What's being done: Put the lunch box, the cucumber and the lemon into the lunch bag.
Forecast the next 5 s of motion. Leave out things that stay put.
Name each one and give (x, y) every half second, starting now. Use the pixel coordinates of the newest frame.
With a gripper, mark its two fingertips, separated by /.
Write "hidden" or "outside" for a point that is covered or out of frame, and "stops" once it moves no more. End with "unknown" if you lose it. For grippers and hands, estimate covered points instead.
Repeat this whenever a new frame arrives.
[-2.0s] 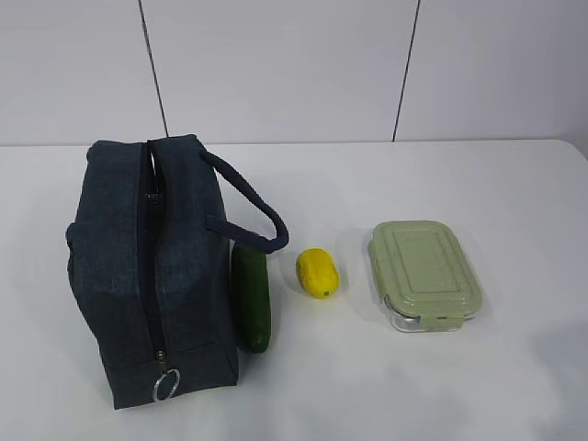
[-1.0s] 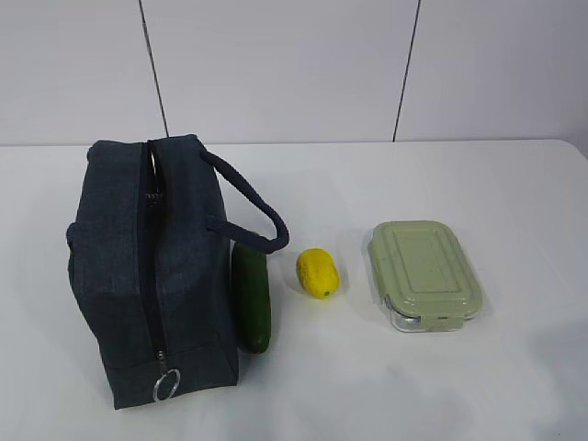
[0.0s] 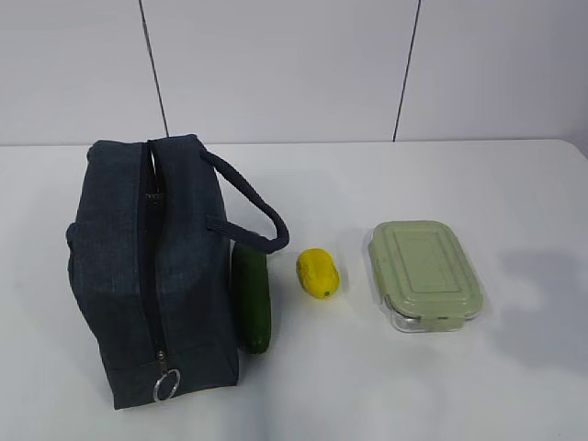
robot's right gripper: outside (586, 255)/outside (529, 211)/(562, 217) (492, 249)/(513, 259) (479, 228)/(498, 239) (460, 262)/(477, 276) (451, 258)/(467, 275) (450, 255)/(466, 273) (450, 253)/(467, 275) (446, 254)/(464, 277) (437, 258)/(455, 280)

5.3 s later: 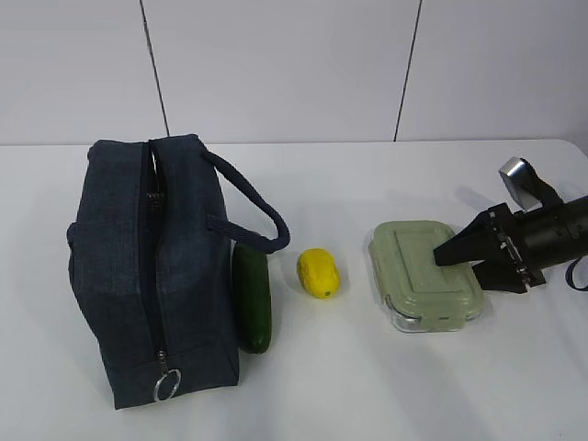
green-lidded glass lunch box: (425, 275) (425, 275) (425, 275) (425, 275) (425, 275) (425, 275) (425, 275) (420, 275) (416, 275) stops
robot's right gripper: (438, 262)/(456, 283) (438, 261)/(457, 284) (437, 260)/(456, 283) (437, 260)/(456, 283) (437, 259)/(456, 283) (437, 259)/(456, 283) (437, 259)/(456, 282) (431, 260)/(450, 283) (427, 262)/(445, 284) stops

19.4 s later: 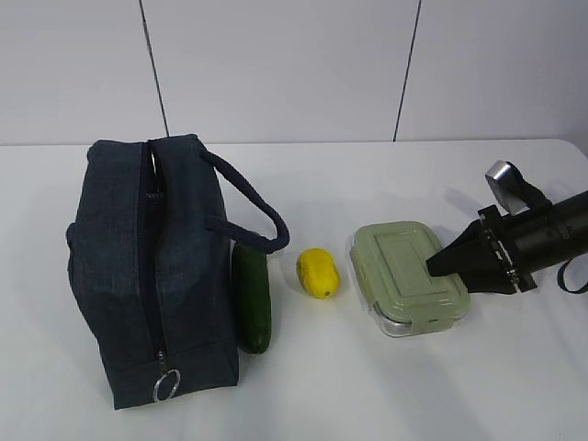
green-lidded glass lunch box: (409, 277) (408, 276) (408, 275) (408, 272) (411, 257) (414, 242) (412, 224) (406, 203) (406, 198) (388, 186) (371, 173)
robot's left gripper: outside outside outside outside outside outside outside outside (64, 195)/(92, 166) (83, 208)/(105, 186) (102, 205)/(118, 184)
robot's right gripper: (433, 274)/(445, 289) (433, 274)/(445, 289) (431, 272)/(444, 287) (431, 270)/(443, 286) (435, 262)/(449, 277) (439, 237)/(453, 253) (427, 220)/(442, 238) (427, 196)/(441, 215) (427, 192)/(441, 213) (429, 167)/(442, 189) (389, 169)/(402, 191)

